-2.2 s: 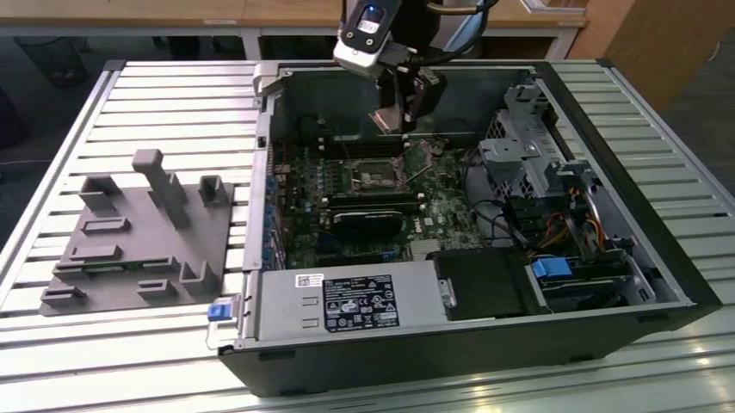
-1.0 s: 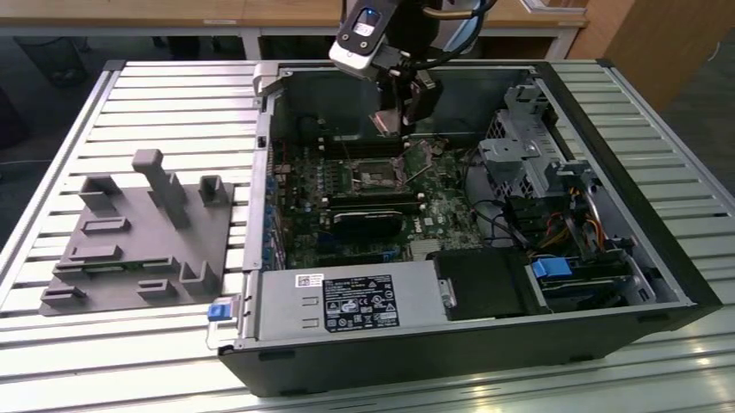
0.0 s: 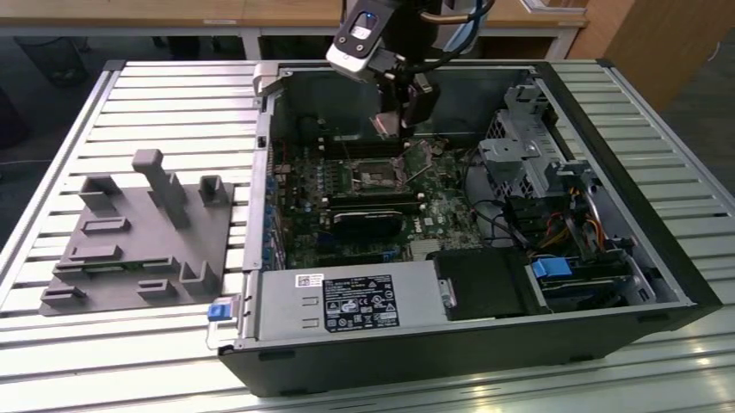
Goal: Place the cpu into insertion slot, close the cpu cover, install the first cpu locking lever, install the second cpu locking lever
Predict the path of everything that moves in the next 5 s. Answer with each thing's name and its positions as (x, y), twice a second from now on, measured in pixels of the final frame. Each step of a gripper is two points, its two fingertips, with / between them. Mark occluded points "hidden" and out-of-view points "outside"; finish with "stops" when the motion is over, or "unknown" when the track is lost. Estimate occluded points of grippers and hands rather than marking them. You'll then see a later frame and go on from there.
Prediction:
silver CPU chip: (388, 125) (387, 127) (386, 128) (386, 130) (386, 133) (386, 135) (385, 136) (384, 138) stops
gripper: (408, 161)/(393, 139) (408, 163)/(394, 140) (406, 166)/(395, 143) (405, 169)/(396, 145) (405, 171)/(396, 147) (404, 172)/(396, 148) (404, 173)/(396, 149) (404, 175)/(396, 151) (404, 177)/(396, 153) stops

